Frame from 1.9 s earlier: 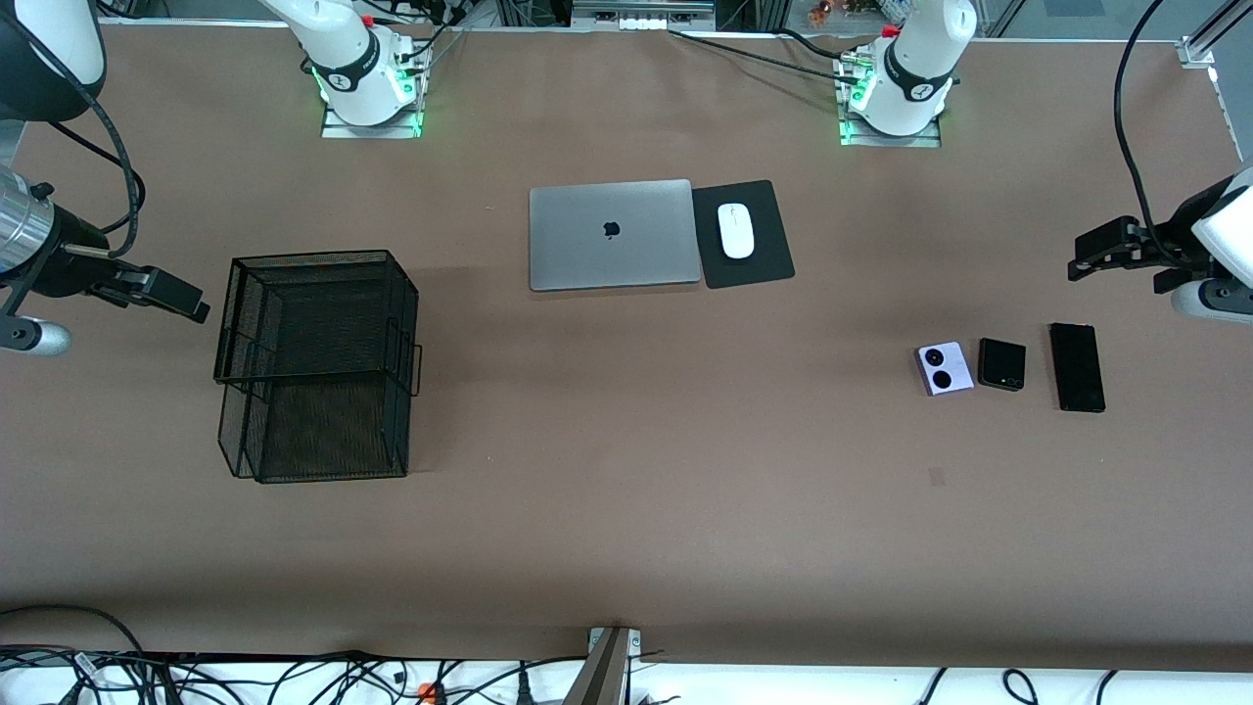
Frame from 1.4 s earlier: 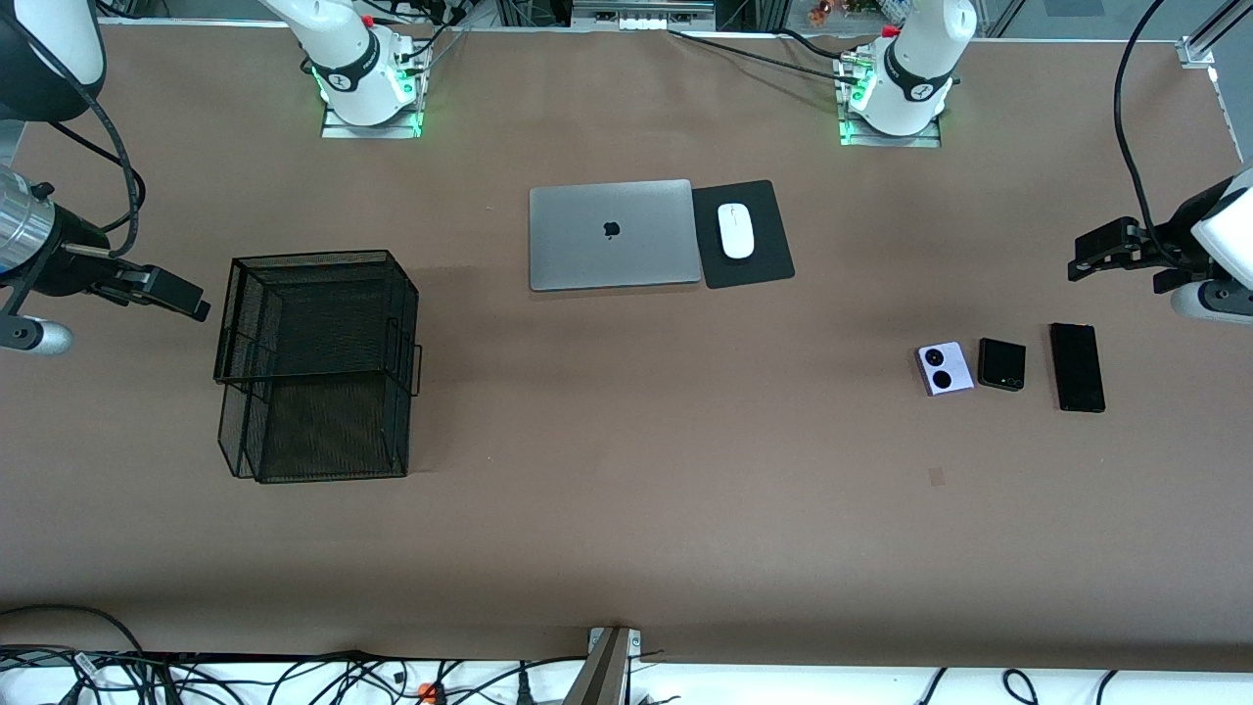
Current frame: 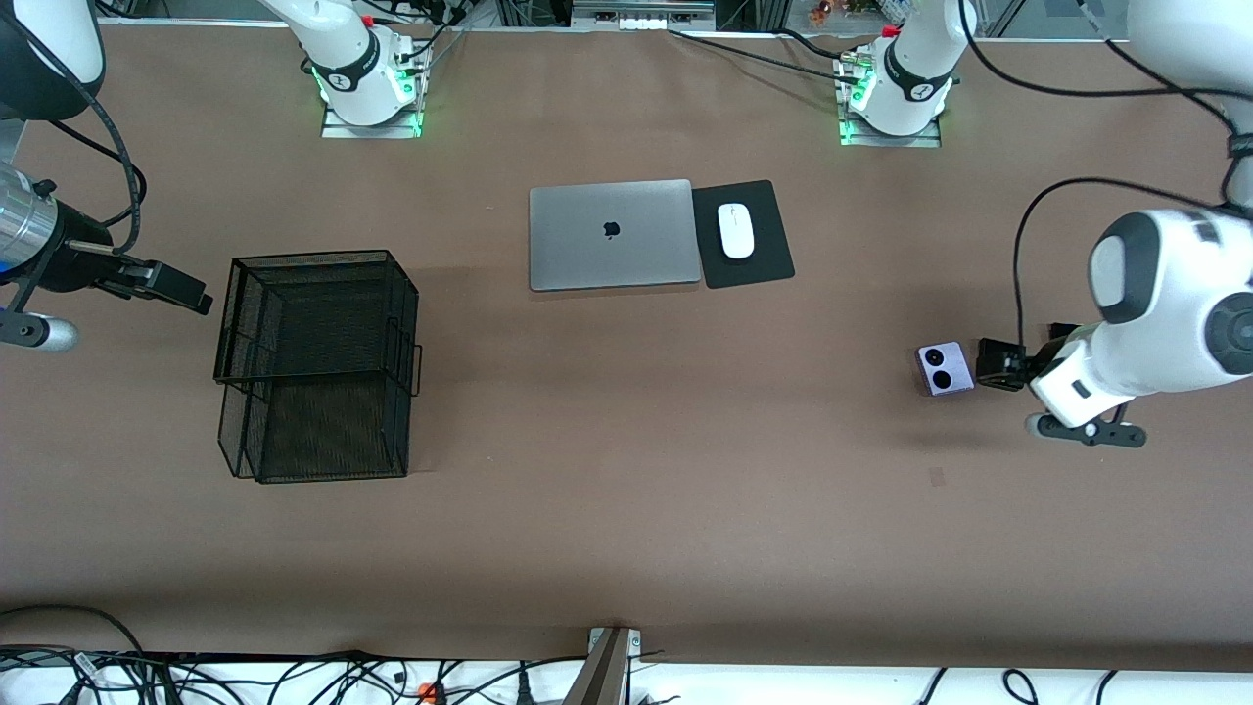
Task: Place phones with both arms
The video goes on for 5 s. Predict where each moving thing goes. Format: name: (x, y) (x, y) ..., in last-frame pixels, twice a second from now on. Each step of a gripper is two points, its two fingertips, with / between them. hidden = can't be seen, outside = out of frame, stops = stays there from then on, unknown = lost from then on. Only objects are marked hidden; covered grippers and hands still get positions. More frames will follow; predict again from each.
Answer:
lilac folded phone: (944, 368) (944, 368) (944, 368) (944, 368) (944, 368) (944, 368) (945, 369) (922, 379) hidden (679, 364) hidden
robot's left gripper: (981, 375)/(1042, 382) (965, 389)/(1020, 392) (941, 390)/(990, 380) (924, 381)/(971, 372) (919, 376)/(966, 367) (915, 377)/(961, 369) (920, 379)/(960, 371) (907, 386)/(951, 379) (788, 374)/(835, 374) (667, 365)/(712, 367) (603, 377)/(647, 380)

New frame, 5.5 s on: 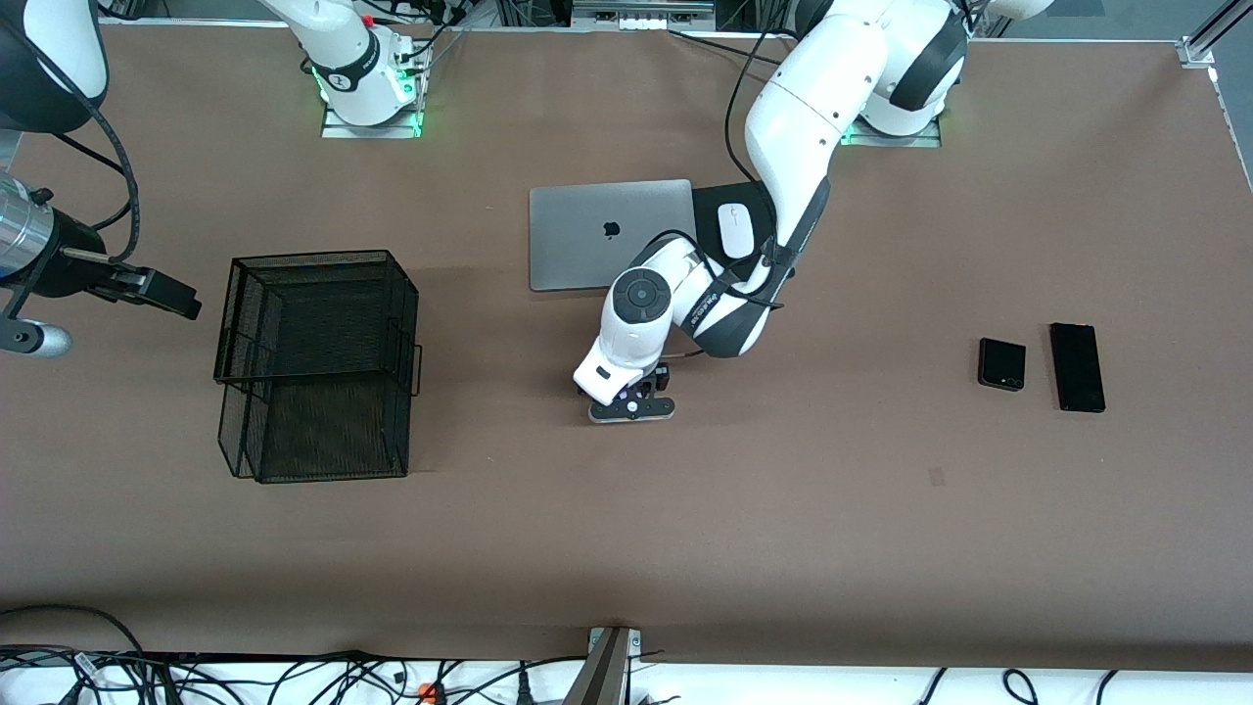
robot's left gripper: (595, 395)/(638, 393) (596, 397)/(646, 393) (689, 397)/(745, 394) (820, 375)/(879, 383) (922, 359)/(981, 375) (977, 359)/(1033, 376) (995, 359)/(1049, 369) (988, 364)/(1040, 372) (983, 367)/(1034, 375) stops
robot's right gripper: (122, 295)/(193, 312) (131, 301)/(201, 317) (171, 302)/(242, 314) (290, 297)/(362, 305) (455, 323)/(519, 333) (553, 358)/(611, 358) (570, 384)/(624, 380) (582, 391)/(634, 384) (592, 394)/(643, 385) stops

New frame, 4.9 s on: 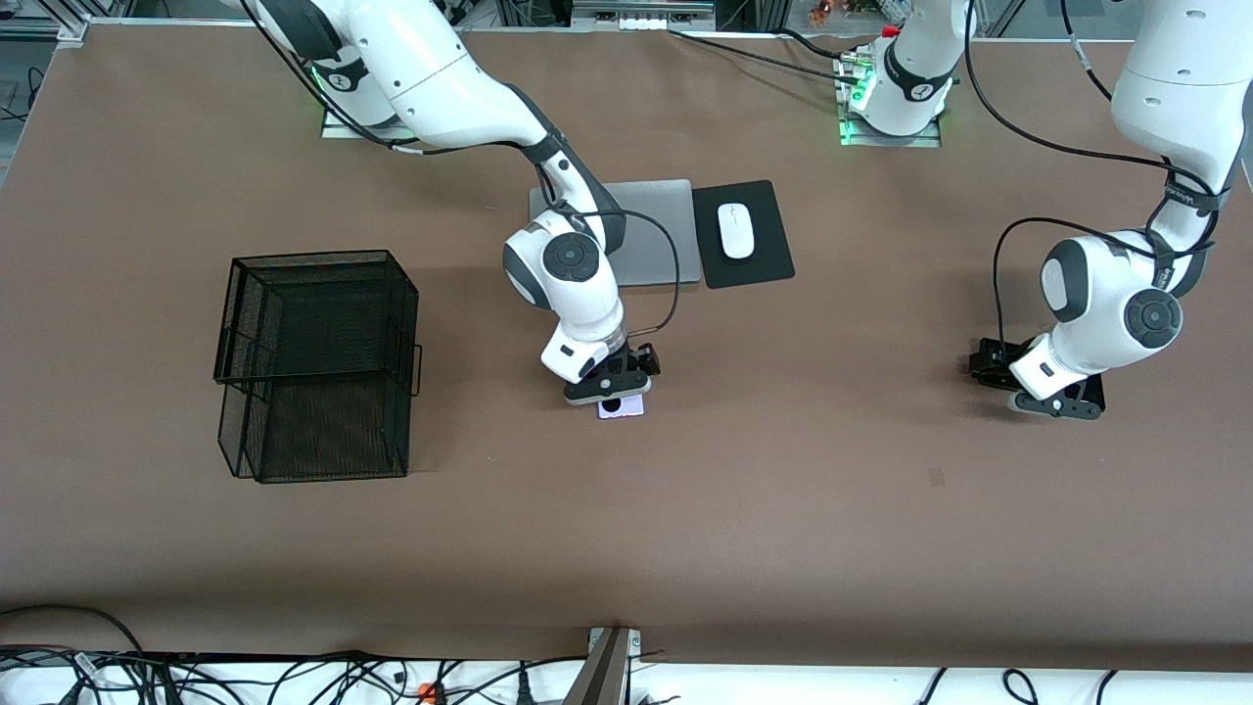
lilac folded phone: (619, 392) (619, 392) (620, 393) (610, 388) (464, 339) (270, 321) (250, 316) (259, 312) (269, 310) (275, 311) (280, 311)
small black folded phone: (1000, 364) (1000, 364) (1000, 364) (1008, 361) (996, 359) (930, 369) hidden hidden hidden hidden hidden
robot's left gripper: (976, 374)/(1026, 381) (981, 375)/(1022, 381) (981, 375)/(1022, 381) (986, 372)/(1027, 377) (972, 369)/(1015, 374) (914, 383)/(959, 383) (793, 386)/(836, 377) (698, 383)/(742, 376) (622, 384)/(664, 380) (621, 403)/(662, 397) (618, 409)/(667, 400)
robot's right gripper: (592, 395)/(642, 387) (594, 397)/(643, 387) (598, 400)/(641, 392) (589, 395)/(633, 389) (428, 351)/(486, 357) (225, 316)/(285, 316) (235, 299)/(285, 299) (234, 301)/(283, 300) (247, 303)/(293, 305) (249, 304)/(297, 306) (238, 308)/(291, 310)

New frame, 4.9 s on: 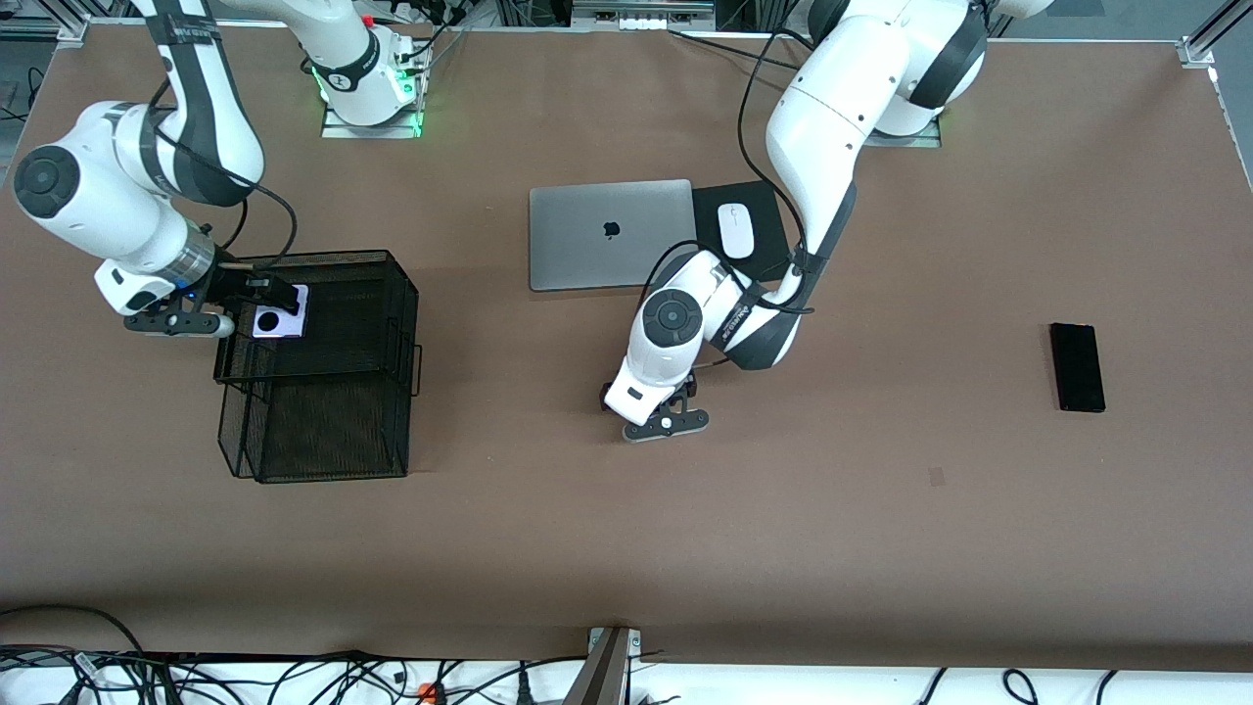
small black folded phone: hidden hidden (640, 392) (640, 392) (640, 392) (640, 392) (640, 392) (640, 392) (640, 392) (559, 382) (431, 366)
robot's left gripper: (618, 408)/(666, 400) (628, 408)/(678, 399) (708, 404)/(764, 401) (820, 387)/(876, 397) (939, 364)/(996, 383) (1013, 346)/(1068, 363) (1042, 341)/(1096, 350) (1048, 357)/(1101, 362) (1059, 371)/(1112, 374) (1056, 374)/(1106, 377) (1053, 376)/(1100, 377)
robot's right gripper: (240, 308)/(293, 310) (230, 298)/(289, 300) (374, 323)/(443, 322) (567, 369)/(625, 367) (602, 395)/(656, 389) (611, 402)/(662, 395) (613, 404)/(663, 397) (615, 404)/(665, 396) (621, 407)/(662, 401) (612, 406)/(655, 401) (455, 377)/(508, 372)

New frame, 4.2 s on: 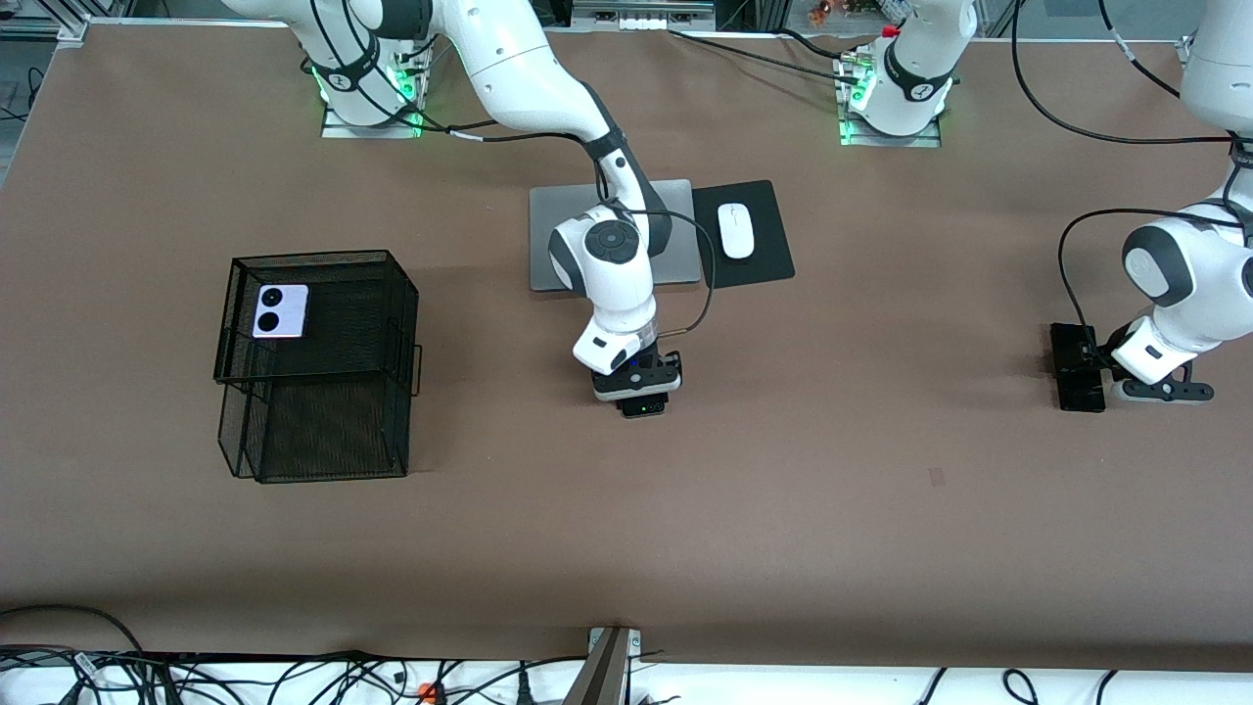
small black folded phone: (640, 392) (513, 376) (385, 360) (272, 357) (265, 381) (289, 400) (299, 408) stops
long black smartphone: (1077, 366) (1077, 367) (1077, 368) (1074, 371) (1073, 376) (1025, 383) (914, 374) (790, 368) (708, 372) (659, 371) (633, 383)
robot's left gripper: (1062, 373)/(1114, 376) (1053, 374)/(1104, 377) (1057, 378)/(1099, 378) (1057, 378)/(1098, 378) (1056, 386)/(1097, 385) (1012, 398)/(1054, 394) (892, 386)/(937, 384) (759, 372)/(805, 370) (688, 411)/(731, 403) (627, 385)/(670, 383) (612, 395)/(654, 393)
robot's right gripper: (622, 406)/(663, 400) (577, 400)/(623, 397) (376, 373)/(431, 367) (211, 375)/(267, 368) (254, 397)/(302, 394) (271, 419)/(317, 417) (282, 422)/(326, 422) (287, 424)/(331, 424) (275, 429)/(329, 428) (234, 413)/(289, 413) (222, 393)/(280, 390)

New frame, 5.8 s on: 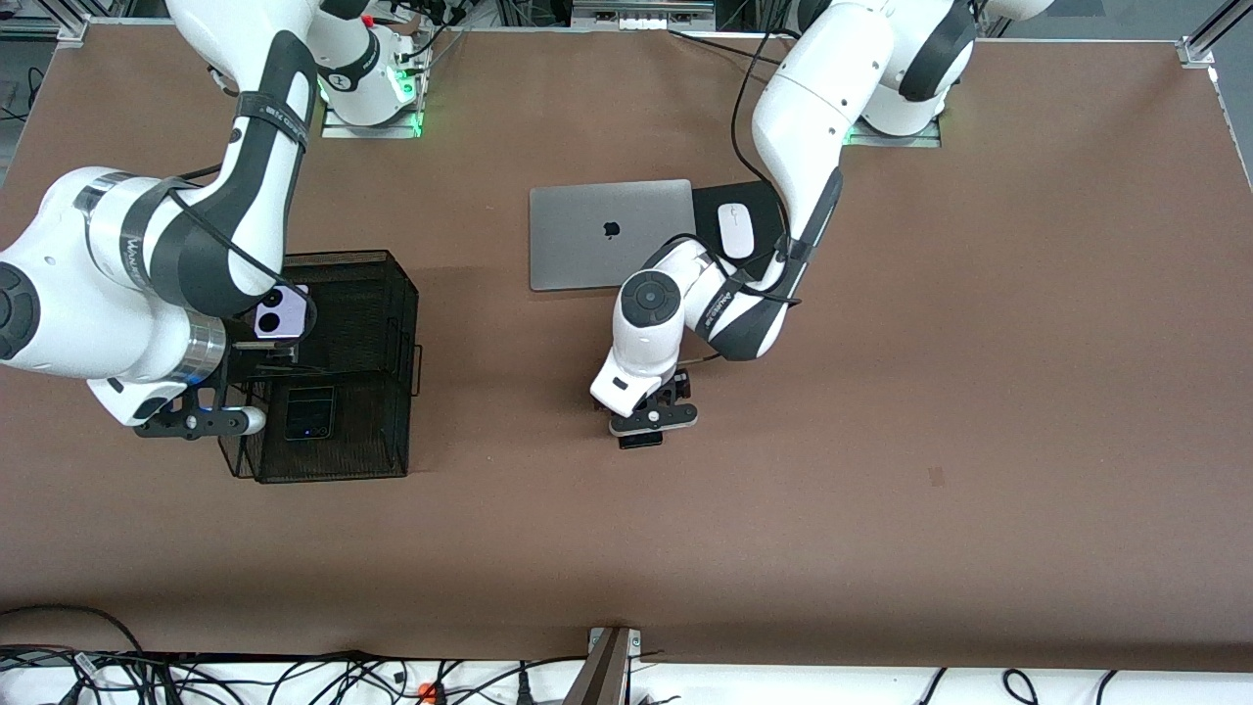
robot's left gripper: (612, 410)/(663, 403) (681, 401)/(737, 395) (832, 408)/(895, 406) (989, 368)/(1062, 369) (1067, 325)/(1150, 328) (1093, 279)/(1180, 282) (1071, 268)/(1157, 273) (1068, 260)/(1154, 266) (1068, 255)/(1153, 260) (1067, 250)/(1152, 256) (1078, 245)/(1163, 250)
robot's right gripper: (260, 364)/(323, 363) (247, 361)/(310, 361) (247, 360)/(310, 361) (354, 359)/(415, 368) (491, 386)/(552, 391) (572, 397)/(626, 399) (594, 408)/(647, 406) (610, 399)/(661, 396) stops

